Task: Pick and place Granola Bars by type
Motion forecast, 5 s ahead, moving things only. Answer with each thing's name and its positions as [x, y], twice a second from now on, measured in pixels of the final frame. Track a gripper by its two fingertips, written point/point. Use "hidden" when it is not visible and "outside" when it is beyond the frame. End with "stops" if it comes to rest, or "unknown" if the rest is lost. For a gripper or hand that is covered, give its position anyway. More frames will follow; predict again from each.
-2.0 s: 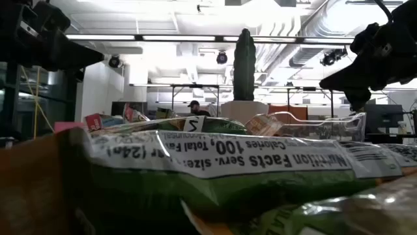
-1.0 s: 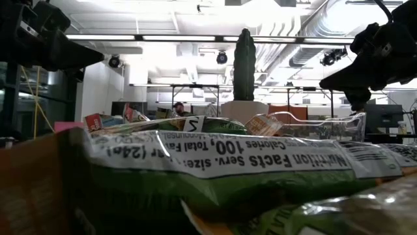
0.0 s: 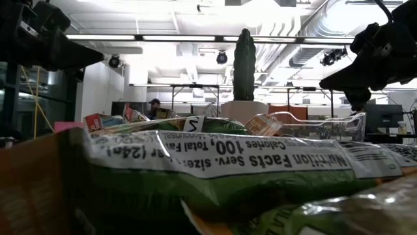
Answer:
robot's left gripper: [101, 58]/[101, 58] [101, 53]/[101, 53] [93, 3]/[93, 3] outside [101, 3]/[101, 2] [114, 26]/[114, 25] [127, 45]/[127, 44] [137, 68]/[138, 67] [145, 101]/[157, 92] [152, 124]/[173, 110] [146, 135]/[168, 123]

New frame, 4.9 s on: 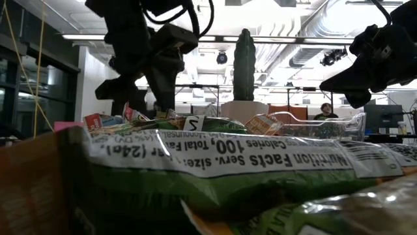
blue granola bar with red ends: [123, 123] [123, 123] [123, 123] [119, 125] [117, 127] [126, 113] [135, 98] [125, 94] [114, 90] [104, 86] [115, 112]
robot's left gripper: [147, 131]/[169, 119] [155, 134]/[178, 118] [155, 134]/[177, 118] [153, 147]/[171, 136] [157, 144]/[169, 136] [159, 140]/[165, 136] [169, 106]/[174, 100] [170, 32]/[172, 26] [134, 34]/[137, 34] [116, 79]/[119, 81] [133, 110]/[133, 112]

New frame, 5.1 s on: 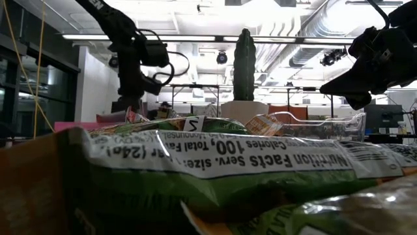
robot's left gripper: [135, 116]/[135, 118] [135, 125]/[133, 126] [135, 127]/[133, 128] [136, 121]/[132, 123] [155, 62]/[150, 48] [138, 28]/[123, 0] [150, 49]/[144, 25] [147, 113]/[146, 106] [154, 124]/[152, 116] [161, 137]/[158, 127] [156, 150]/[153, 140]

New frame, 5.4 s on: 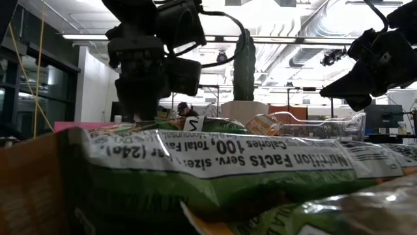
blue granola bar with red ends: [151, 124] hidden hidden [143, 126] [163, 101] hidden hidden hidden hidden [127, 71] [118, 105]
robot's left gripper: [153, 157]/[149, 146] [150, 160]/[146, 151] [146, 157]/[145, 153] [140, 156]/[138, 154] [163, 104]/[162, 101] outside outside outside [145, 20]/[146, 18] [125, 79]/[126, 79] [120, 108]/[119, 109]

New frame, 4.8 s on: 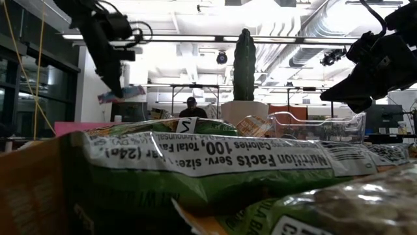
blue granola bar with red ends: [122, 95] [114, 118] hidden hidden hidden hidden hidden hidden hidden hidden hidden
robot's left gripper: [122, 96]/[122, 97] [116, 120]/[114, 121] [125, 128]/[123, 129] [124, 131]/[122, 132] [126, 128]/[122, 130] [145, 91]/[143, 87] [149, 49]/[147, 39] [159, 0]/outside outside [171, 51]/[171, 39] [164, 93]/[159, 87]

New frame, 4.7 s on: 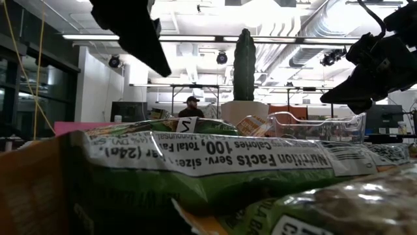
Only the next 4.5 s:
robot's left gripper: [166, 75]/[164, 68] [166, 103]/[162, 102] [180, 117]/[179, 112] [187, 135]/[185, 133] [187, 149]/[187, 149] [182, 156]/[180, 156] [182, 156]/[180, 156] [181, 156]/[180, 156] [180, 139]/[180, 138] [180, 40]/[178, 36]

